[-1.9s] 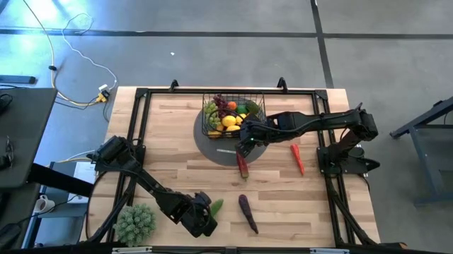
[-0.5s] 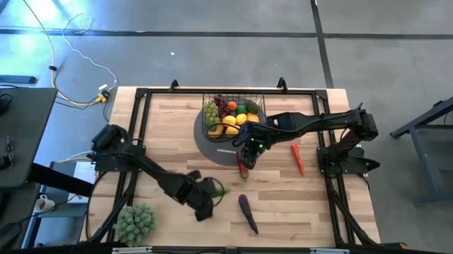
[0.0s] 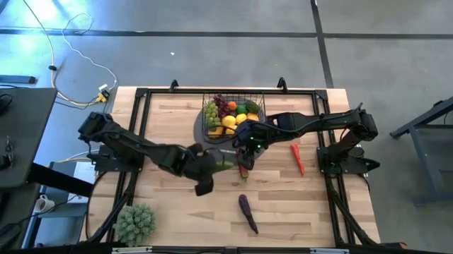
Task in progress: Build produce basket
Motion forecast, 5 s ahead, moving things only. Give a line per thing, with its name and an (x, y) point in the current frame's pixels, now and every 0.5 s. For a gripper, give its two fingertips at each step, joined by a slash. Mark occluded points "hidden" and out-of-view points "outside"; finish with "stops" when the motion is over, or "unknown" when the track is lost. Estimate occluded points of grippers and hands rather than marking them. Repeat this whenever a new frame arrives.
green cucumber: (220, 167) (221, 158) (221, 153) (222, 151) (222, 150) (223, 144) (224, 137) (225, 131) (229, 123) (233, 115) (241, 115)
robot's left gripper: (210, 168)/(211, 174) (208, 155)/(209, 161) (211, 148)/(211, 154) (215, 146)/(215, 152) (215, 145)/(214, 152) (215, 140)/(215, 148) (214, 129)/(215, 141) (211, 118)/(213, 130) (205, 103)/(208, 113) stops
robot's right gripper: (236, 156)/(238, 147) (225, 154)/(227, 145) (220, 158)/(223, 148) (218, 157)/(223, 149) (219, 154)/(222, 149) (219, 152)/(221, 150) (223, 144)/(226, 143) (236, 134)/(239, 132) (245, 113)/(248, 112) (241, 118)/(245, 116) (241, 121)/(249, 117)

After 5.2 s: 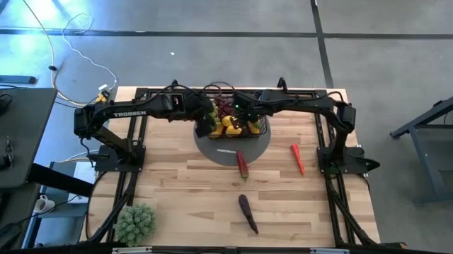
orange carrot: (297, 158) (297, 158) (297, 158) (297, 158) (297, 158) (297, 158) (297, 158) (297, 158) (300, 158) (298, 154) (288, 129)
robot's left gripper: (206, 108)/(210, 118) (206, 110)/(210, 121) (209, 127)/(211, 138) (206, 126)/(208, 137) (204, 123)/(207, 134) (204, 112)/(208, 123) (206, 105)/(211, 115) (210, 100)/(216, 110) stops
robot's right gripper: (241, 121)/(249, 117) (245, 119)/(253, 115) (246, 121)/(255, 118) (255, 130)/(264, 127) (272, 131)/(282, 127) (291, 139)/(300, 136) (293, 147)/(302, 146) (296, 155)/(304, 153) (295, 160)/(302, 160) (298, 160)/(298, 160) (282, 139)/(283, 139)

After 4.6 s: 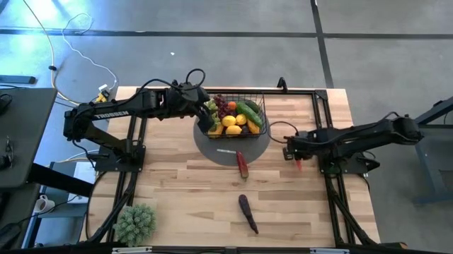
orange carrot: (297, 153) (286, 124) (271, 101) (253, 107) (247, 119) (248, 124) (250, 127) stops
robot's left gripper: (210, 100)/(216, 109) (210, 100)/(216, 109) (209, 102)/(215, 111) (205, 105)/(211, 114) (204, 106)/(211, 114) (205, 107)/(211, 116) (208, 112)/(211, 123) (213, 124)/(211, 136) (208, 131)/(205, 143) (197, 142)/(195, 154) (197, 148)/(194, 159)
robot's right gripper: (295, 157)/(295, 157) (280, 133)/(281, 133) (270, 99)/(270, 99) (248, 109)/(248, 109) (245, 118)/(246, 118) (243, 121)/(246, 118) (238, 117)/(243, 113) (243, 123)/(250, 121) (247, 143)/(255, 142) (244, 173)/(252, 171) (239, 200)/(246, 198)

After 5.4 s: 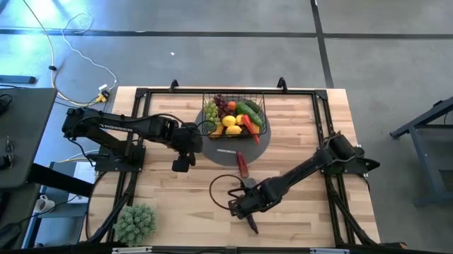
dark purple carrot: (247, 213) (246, 216) (239, 209) (232, 201) (224, 186) (216, 165) (214, 139) (214, 118) (212, 107) (212, 104) (214, 102)
robot's left gripper: (197, 148)/(195, 159) (197, 148)/(195, 159) (197, 147)/(195, 158) (198, 145)/(195, 156) (196, 141)/(193, 152) (193, 139)/(190, 150) (202, 134)/(199, 145) (211, 117)/(210, 128) (217, 110)/(217, 121) (218, 107)/(219, 113) (217, 104)/(217, 107)
robot's right gripper: (241, 207)/(248, 205) (240, 210)/(248, 209) (241, 211)/(245, 210) (230, 203)/(234, 203) (223, 188)/(227, 186) (215, 163)/(219, 161) (211, 132)/(215, 129) (212, 111)/(216, 108) (207, 103)/(211, 101) (209, 101)/(214, 98) (207, 98)/(213, 95)

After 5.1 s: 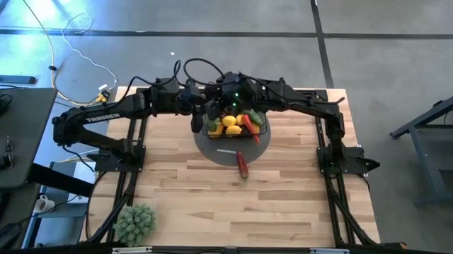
dark purple carrot: (214, 102) (219, 100) (225, 105) (231, 110) (236, 111) (241, 111) stops
robot's left gripper: (217, 103)/(217, 106) (219, 103)/(220, 105) (228, 102)/(228, 105) (236, 109)/(236, 112) (241, 104)/(240, 110) (237, 98)/(236, 105) (228, 89)/(230, 97) (216, 86)/(218, 95) (201, 90)/(204, 100) (198, 92)/(200, 102) (196, 95)/(198, 105)
robot's right gripper: (207, 99)/(213, 94) (223, 81)/(232, 75) (237, 75)/(246, 69) (240, 76)/(249, 69) (241, 78)/(250, 71) (244, 80)/(252, 73) (242, 91)/(251, 86) (246, 108)/(256, 104) (244, 132)/(255, 129) (241, 151)/(251, 149) (241, 162)/(250, 159)

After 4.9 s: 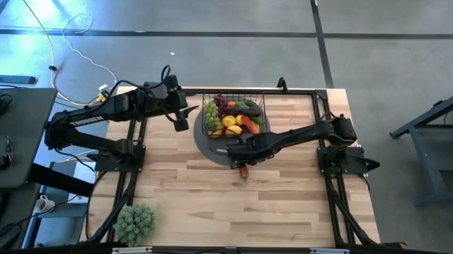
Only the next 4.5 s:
red chili pepper: (242, 165) (242, 165) (244, 167) (244, 165) (238, 136) (235, 118) (237, 119) (240, 122) stops
robot's left gripper: (196, 95)/(198, 105) (196, 95)/(198, 105) (196, 95)/(198, 105) (195, 95)/(198, 105) (195, 95)/(198, 105) (195, 95)/(198, 104) (193, 93)/(196, 101) (192, 98)/(196, 107) (193, 108)/(196, 117) (186, 125)/(187, 134)
robot's right gripper: (241, 161)/(250, 158) (239, 165)/(248, 162) (244, 169)/(251, 167) (242, 169)/(243, 168) (235, 141)/(237, 140) (234, 116)/(235, 114) (235, 120)/(237, 118) (236, 116)/(241, 112) (228, 107)/(234, 101) (220, 106)/(226, 100)

